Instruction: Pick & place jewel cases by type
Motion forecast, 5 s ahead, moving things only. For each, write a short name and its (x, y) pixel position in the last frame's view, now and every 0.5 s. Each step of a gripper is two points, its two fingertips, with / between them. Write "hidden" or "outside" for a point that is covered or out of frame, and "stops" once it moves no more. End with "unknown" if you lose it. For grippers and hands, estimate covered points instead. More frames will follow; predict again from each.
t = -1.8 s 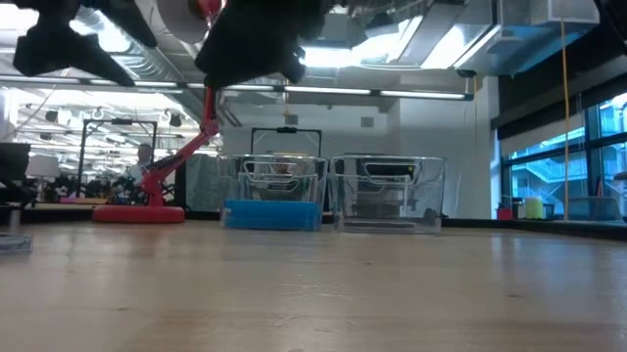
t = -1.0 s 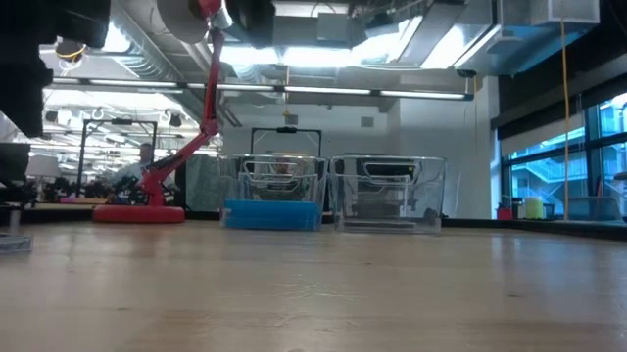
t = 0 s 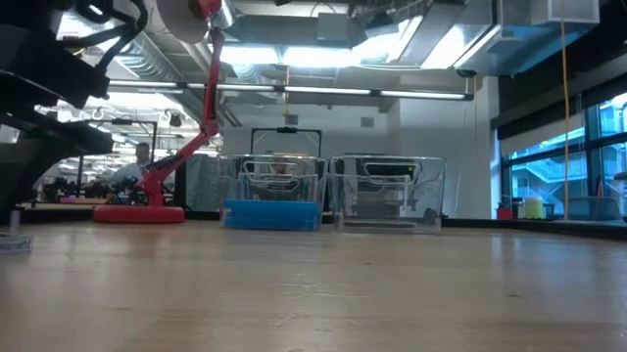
clear jewel case with black tray: (8, 243) (8, 243) (8, 243) (8, 243) (20, 243) (67, 240) (112, 236) (118, 236) (122, 237) (118, 236) (114, 236)
robot's left gripper: outside outside outside outside outside (121, 234)/(121, 231) (182, 227)/(204, 217) (185, 227)/(204, 217) (185, 226)/(203, 216) (179, 228)/(197, 217) (161, 230)/(180, 216)
robot's right gripper: outside outside outside outside outside/(170, 8) (182, 4)/(206, 36) (141, 71)/(173, 94) (75, 167)/(111, 181) (102, 218)/(135, 223) (128, 254)/(156, 256) (171, 272)/(196, 270)

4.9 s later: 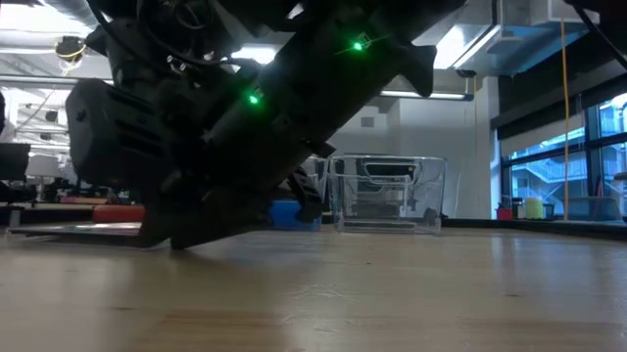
clear jewel case with black tray: (120, 236) (92, 238) (65, 241) (53, 242) (51, 242) (51, 243) (51, 243) (51, 243) (51, 243) (51, 237) (55, 216)
robot's left gripper: (171, 229)/(190, 216) (100, 236)/(120, 215) (113, 194)/(130, 165) (62, 170)/(85, 159) (34, 200)/(69, 188) (0, 246)/(41, 233) outside/(41, 230) (8, 242)/(49, 220) outside/(32, 211) outside outside/(27, 151)
robot's right gripper: (162, 270)/(188, 269) (181, 273)/(206, 271) (174, 268)/(199, 265) (163, 252)/(183, 237) (124, 251)/(149, 238) (80, 231)/(113, 222) (86, 266)/(120, 263) (71, 253)/(105, 253) (78, 257)/(112, 256) (82, 258)/(115, 256) (87, 261)/(118, 258)

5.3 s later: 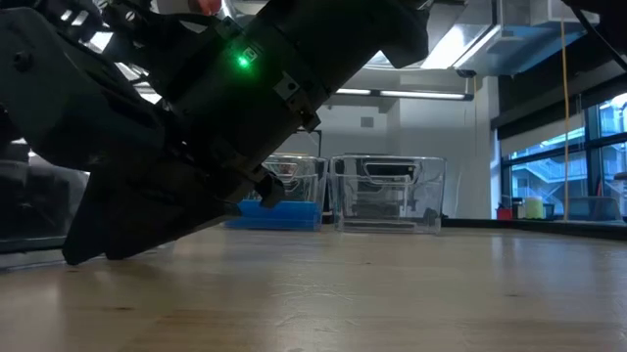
clear jewel case with black tray: (57, 203) (61, 188) (71, 173) (71, 171) (73, 171) hidden hidden hidden (216, 4) (235, 13) (227, 6)
robot's left gripper: outside/(35, 120) (13, 134)/(44, 78) (43, 103)/(72, 40) (33, 147)/(62, 99) (54, 137)/(61, 126) (90, 109)/(92, 103) outside outside outside outside outside
robot's right gripper: (89, 259)/(120, 256) (90, 258)/(121, 255) (95, 257)/(123, 251) (97, 255)/(125, 249) (136, 256)/(159, 247) (249, 81)/(255, 87) outside outside outside outside outside

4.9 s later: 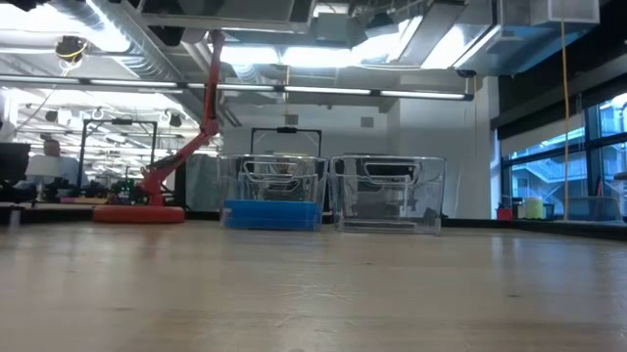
clear jewel case with black tray: (227, 6) (227, 6) (237, 11) (304, 42) (369, 79) (378, 86) (360, 148) (354, 171) (357, 188) (359, 189) (362, 191)
robot's left gripper: outside outside outside (192, 26)/outside (187, 59)/(172, 38) (187, 61)/(172, 40) (186, 62)/(172, 39) (185, 63)/(171, 41) (183, 68)/(168, 47) stops
robot's right gripper: outside outside outside (326, 0)/(326, 1) (380, 58)/(380, 58) (385, 71)/(386, 71) (365, 133)/(367, 134) (358, 156)/(360, 157) (359, 175)/(361, 176) (362, 179)/(370, 182) (357, 183)/(375, 188)

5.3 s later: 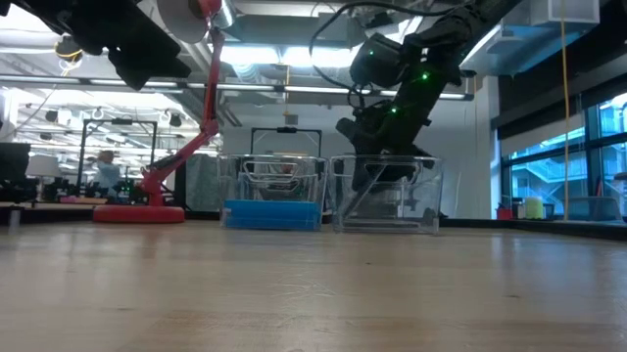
clear jewel case with black tray: (363, 192) (374, 205) (383, 221) stops
clear jewel case with black tray: hidden hidden hidden hidden hidden hidden hidden (619, 259) (594, 258) (487, 253) (463, 253)
robot's left gripper: (189, 71)/(178, 52) (189, 72)/(179, 53) (189, 72)/(179, 53) (188, 72)/(178, 51) (186, 76)/(182, 49) (217, 81)/(214, 45) (250, 92)/(245, 50) (269, 72)/(263, 23) (269, 73)/(263, 24) (262, 91)/(259, 46) (262, 99)/(258, 62)
robot's right gripper: (355, 190)/(371, 193) (352, 175)/(367, 179) (361, 159)/(376, 161) (375, 133)/(388, 138) (477, 60)/(488, 76) outside outside outside (544, 240)/(576, 255) (365, 228)/(394, 252) (383, 106)/(403, 138)

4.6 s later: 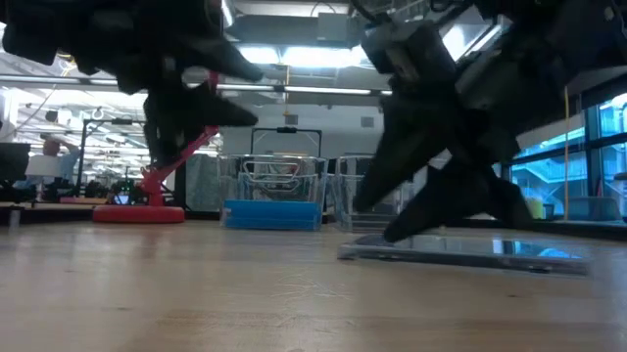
clear jewel case with black tray: (462, 252) (463, 253) (464, 253) (464, 253) (464, 253) (469, 253) (476, 254) (483, 254) (490, 256) (496, 258) (498, 258)
robot's left gripper: (256, 114)/(257, 73) (275, 91)/(272, 58) (325, 150)/(324, 135) (326, 254)/(333, 256) (331, 251)/(344, 249) (337, 250)/(349, 248) (340, 250)/(349, 250) (340, 277)/(347, 284) (355, 264)/(366, 269) (359, 253)/(372, 258) (363, 248)/(377, 252)
robot's right gripper: (354, 216)/(381, 242) (406, 87)/(424, 121) (482, 130)/(494, 155) (505, 202)/(515, 226) (533, 231)/(544, 253) (522, 231)/(533, 251) (517, 241)/(531, 261) (508, 243)/(521, 264) (535, 243)/(548, 270) (528, 226)/(541, 258) (515, 220)/(529, 252)

